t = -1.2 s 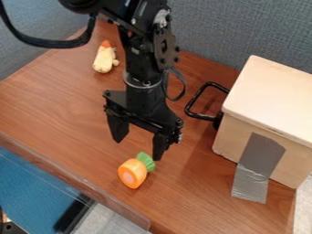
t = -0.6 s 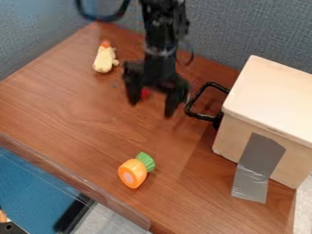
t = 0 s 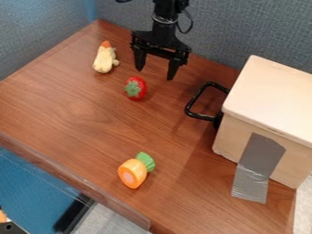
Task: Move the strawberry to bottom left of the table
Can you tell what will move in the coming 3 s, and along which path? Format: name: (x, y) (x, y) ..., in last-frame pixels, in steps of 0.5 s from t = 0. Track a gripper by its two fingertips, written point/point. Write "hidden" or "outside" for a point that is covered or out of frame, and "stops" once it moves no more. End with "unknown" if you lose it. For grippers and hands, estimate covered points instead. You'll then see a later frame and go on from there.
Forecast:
red toy strawberry: (136, 88) (136, 88) (136, 88) (129, 84) (103, 91) (70, 119) (56, 137)
black robot gripper: (139, 70)/(169, 80) (130, 72)/(159, 82) (120, 85)/(148, 96) (113, 87)/(140, 96) (88, 95)/(117, 104) (55, 124)/(85, 132) (41, 141)/(71, 149)

